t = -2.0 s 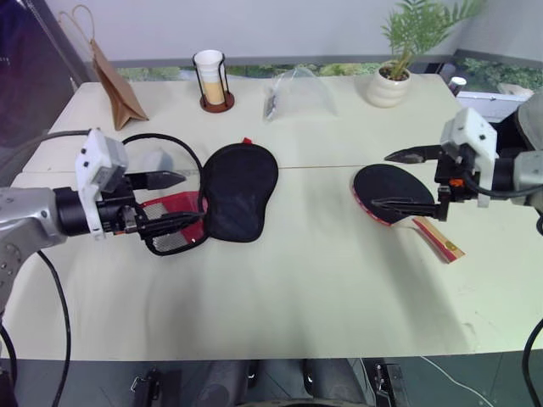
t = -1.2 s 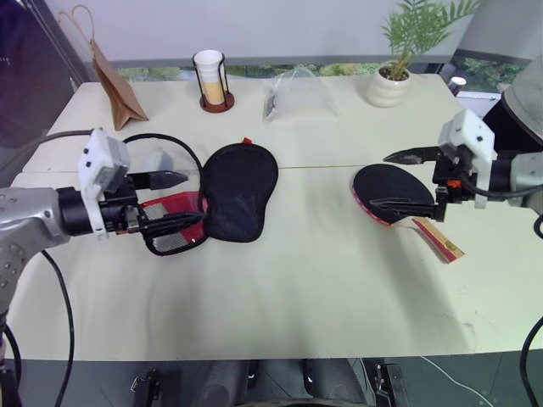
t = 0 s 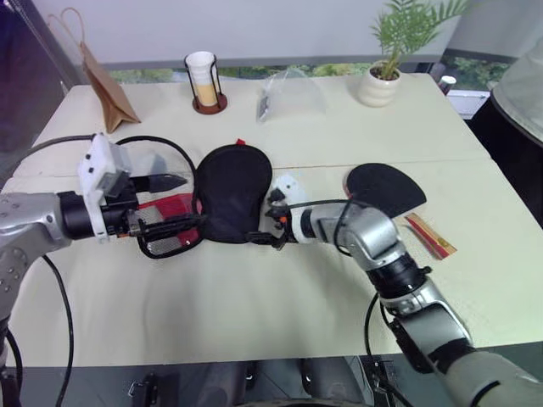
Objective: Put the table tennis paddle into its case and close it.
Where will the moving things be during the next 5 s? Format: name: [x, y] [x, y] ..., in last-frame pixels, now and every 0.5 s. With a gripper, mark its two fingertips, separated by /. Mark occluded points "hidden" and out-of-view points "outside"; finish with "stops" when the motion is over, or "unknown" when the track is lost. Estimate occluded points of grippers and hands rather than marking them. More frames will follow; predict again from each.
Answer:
table tennis paddle: [396, 205] [385, 203] [391, 206] [393, 206] [394, 207] [399, 208] [396, 208] [376, 208] [335, 205] [312, 204] [311, 211]
black and red paddle case: [194, 196] [186, 200] [191, 208] [231, 222] [272, 236] stops
blue plush zipper charm: [146, 169] [138, 172] [147, 173] [177, 186] [206, 198] stops
left gripper: [188, 181]/[208, 217] [184, 185]/[204, 221] [184, 184]/[204, 220] [188, 184]/[208, 221] [192, 185]/[211, 221] [202, 185]/[219, 222] [208, 183]/[223, 220] [212, 182]/[226, 220] [218, 182]/[231, 220] stops
right gripper: [257, 208]/[244, 236] [240, 212]/[235, 230] [254, 215]/[252, 223] [298, 216]/[296, 229] [342, 216]/[339, 234] [396, 200]/[380, 228] [429, 218]/[410, 237] [406, 227]/[395, 237] [363, 229]/[355, 239] [339, 228]/[332, 241] [329, 216]/[316, 240]

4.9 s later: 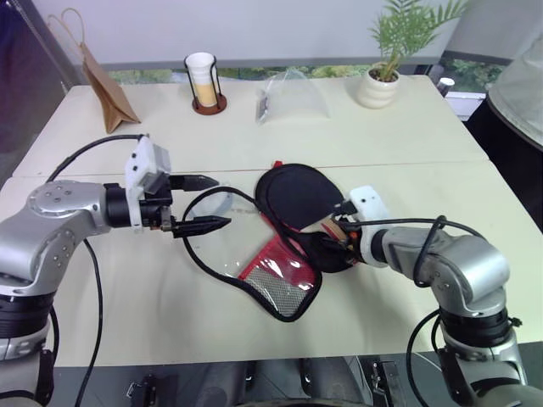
table tennis paddle: [311, 211] [311, 211] [311, 211] [311, 211] [316, 211] [317, 212] [317, 212] [315, 212] [313, 212] [311, 221] [310, 257]
black and red paddle case: [276, 238] [276, 238] [276, 238] [276, 238] [281, 237] [308, 222] [316, 218] [312, 217] [310, 217] [309, 226] [308, 265]
blue plush zipper charm: [210, 200] [210, 200] [210, 200] [210, 200] [215, 199] [216, 199] [223, 192] [220, 192] [219, 192] [222, 194] [236, 204]
left gripper: [220, 182]/[232, 220] [214, 182]/[227, 220] [194, 203]/[206, 240] [174, 224]/[184, 260] [217, 211]/[230, 247] [291, 186]/[302, 215] [292, 161]/[304, 192] [253, 160]/[269, 194] [236, 159]/[255, 193] [232, 153]/[254, 186] [232, 153]/[254, 185]
right gripper: [332, 219]/[321, 242] [318, 203]/[299, 231] [325, 189]/[314, 226] [333, 174]/[330, 220] [344, 166]/[342, 216] [377, 161]/[364, 206] [372, 198]/[358, 226] [359, 212]/[347, 231] [350, 221]/[342, 234] [343, 246]/[341, 252] [341, 297]/[337, 305]

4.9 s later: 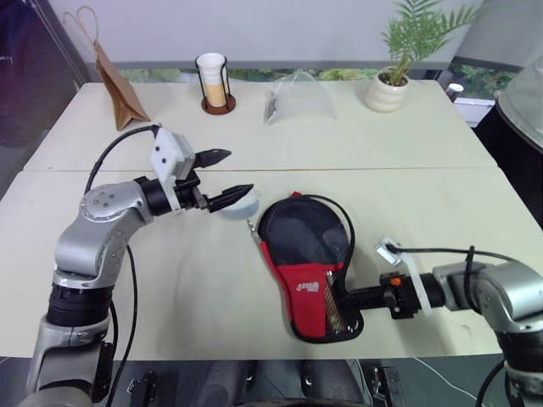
table tennis paddle: [311, 255] [307, 262] stops
black and red paddle case: [309, 264] [304, 272] stops
blue plush zipper charm: [236, 203] [235, 204] [235, 204] [235, 204] [235, 204] [236, 205] [244, 197] [284, 182] [342, 167] [350, 189] [350, 198]
left gripper: [232, 153]/[255, 185] [232, 153]/[254, 186] [205, 165]/[223, 198] [211, 174]/[223, 207] [224, 182]/[232, 216] [236, 190]/[241, 220] [246, 188]/[250, 203] [284, 176]/[289, 182] [343, 162]/[347, 167] [353, 166]/[365, 189] [322, 141]/[340, 167]
right gripper: [342, 297]/[339, 304] [338, 298]/[331, 309] [350, 199]/[339, 232] [327, 195]/[316, 230] [294, 215]/[285, 248] [285, 221]/[277, 253] [288, 223]/[280, 255] [288, 225]/[280, 257] [286, 227]/[277, 259] [278, 234]/[270, 267] [281, 234]/[273, 269]

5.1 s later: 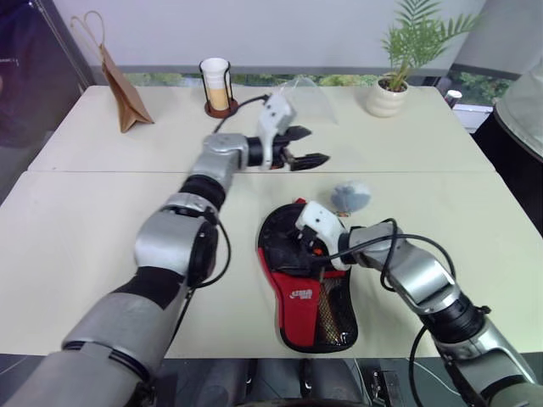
blue plush zipper charm: [350, 198] [348, 196] [348, 196] [340, 195] [334, 195] [353, 209] [368, 227] [376, 262] [382, 301] [396, 327] [409, 335]
left gripper: [312, 132]/[331, 158] [287, 184]/[293, 220] [303, 228]/[299, 265] [305, 230]/[301, 267] [306, 231]/[303, 268] [308, 231]/[304, 269] [309, 232]/[308, 269] [309, 233]/[307, 269] [309, 235]/[307, 270] stops
right gripper: [283, 233]/[274, 269] [325, 187]/[309, 221] [368, 159]/[350, 193] [355, 170]/[340, 200] [345, 184]/[335, 202] [364, 204]/[356, 216] [379, 225]/[372, 235] [386, 261]/[378, 271] [393, 301]/[385, 312] [411, 323]/[400, 343] [425, 322]/[411, 356]

